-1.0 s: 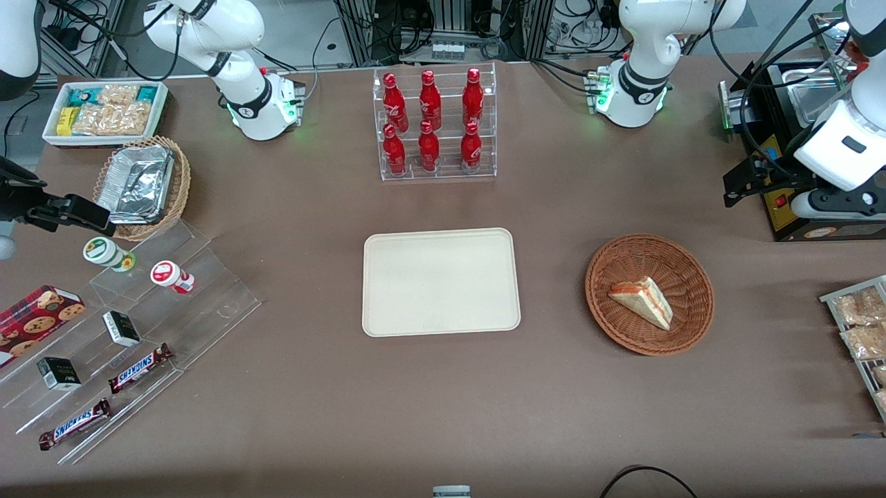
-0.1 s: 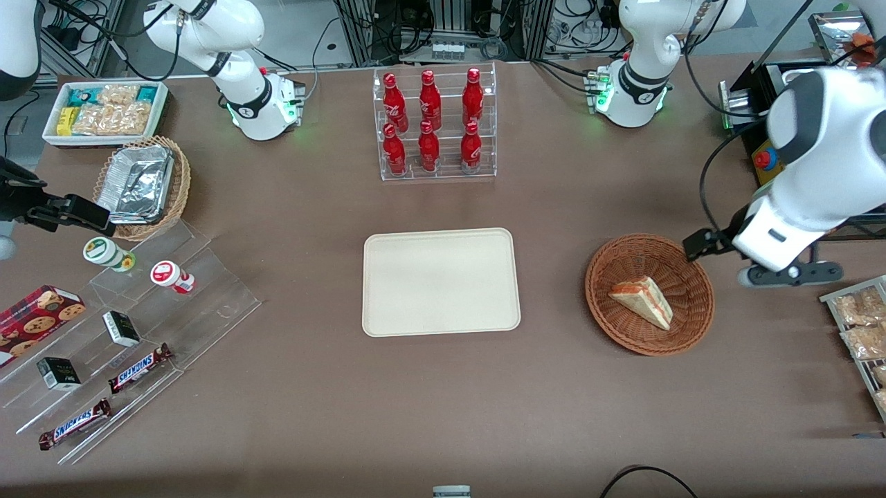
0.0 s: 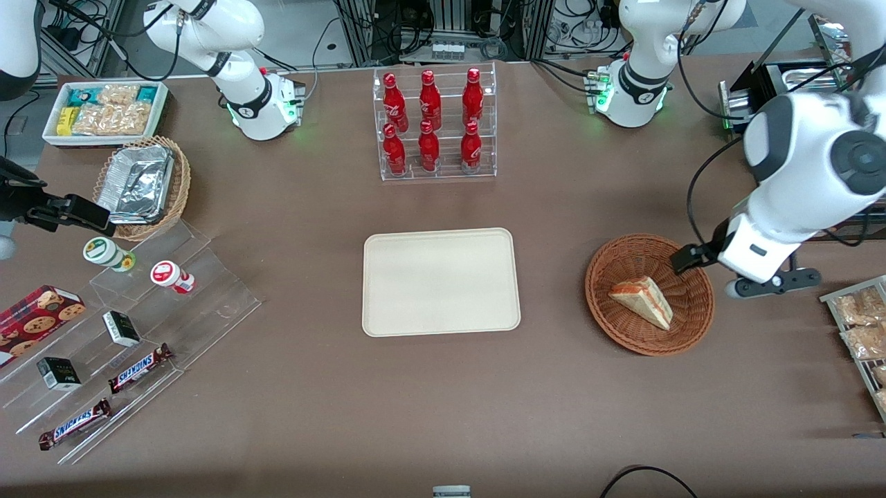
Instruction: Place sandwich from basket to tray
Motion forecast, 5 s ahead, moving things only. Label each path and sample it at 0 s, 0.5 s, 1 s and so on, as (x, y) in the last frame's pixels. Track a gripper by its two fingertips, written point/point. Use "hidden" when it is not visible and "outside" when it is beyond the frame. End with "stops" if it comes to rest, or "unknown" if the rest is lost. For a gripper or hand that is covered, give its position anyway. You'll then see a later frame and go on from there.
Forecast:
triangular sandwich: (642, 300) (642, 300) (642, 300) (642, 300) (643, 301) (634, 300) (586, 294) (538, 288) (457, 291) (437, 282) (437, 280)
gripper: (679, 270)/(724, 262) (660, 290)/(692, 268) (639, 297)/(663, 270) (633, 299)/(656, 274) (636, 300)/(651, 283) (647, 294)/(654, 287) (623, 278)/(628, 274) (525, 265)/(531, 263) (450, 271)/(456, 270) (437, 266)/(443, 266) (436, 263)/(441, 263)

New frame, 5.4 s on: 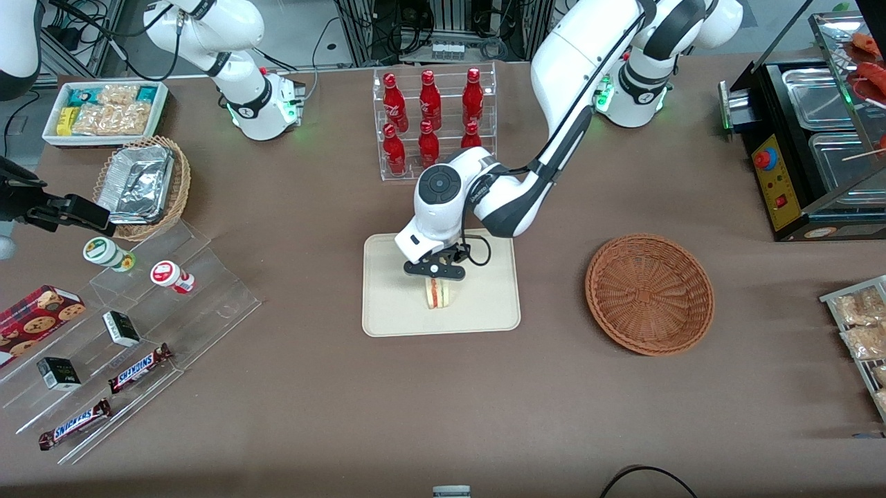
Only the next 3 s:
gripper: (431, 262)/(446, 264) (413, 263)/(451, 266) (431, 282)/(474, 277) (505, 280)/(552, 269) (581, 273)/(630, 260) (662, 236)/(717, 230) (723, 209)/(779, 206)

